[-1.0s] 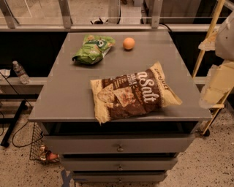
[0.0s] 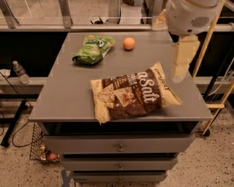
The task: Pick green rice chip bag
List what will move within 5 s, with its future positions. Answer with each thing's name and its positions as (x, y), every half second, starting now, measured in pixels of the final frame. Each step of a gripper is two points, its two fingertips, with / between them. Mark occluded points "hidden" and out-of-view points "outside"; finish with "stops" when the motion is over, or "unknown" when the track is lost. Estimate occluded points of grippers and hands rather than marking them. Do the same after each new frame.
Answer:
robot gripper: (177, 80)/(154, 28) (170, 75)/(143, 22) (163, 73)/(135, 19) (152, 62)/(118, 12) (141, 50)/(101, 5) (134, 43)/(93, 7) (124, 39)/(83, 14) (115, 45)/(75, 24) (106, 51)/(68, 35) (105, 54)/(70, 40) (102, 56)/(76, 45)

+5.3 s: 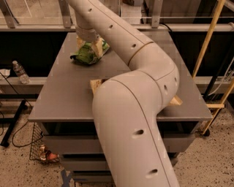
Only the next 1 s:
green rice chip bag: (91, 50) (92, 42) (96, 26)
robot gripper: (99, 57)/(79, 49) (97, 48)/(84, 40) (100, 34)/(87, 24)

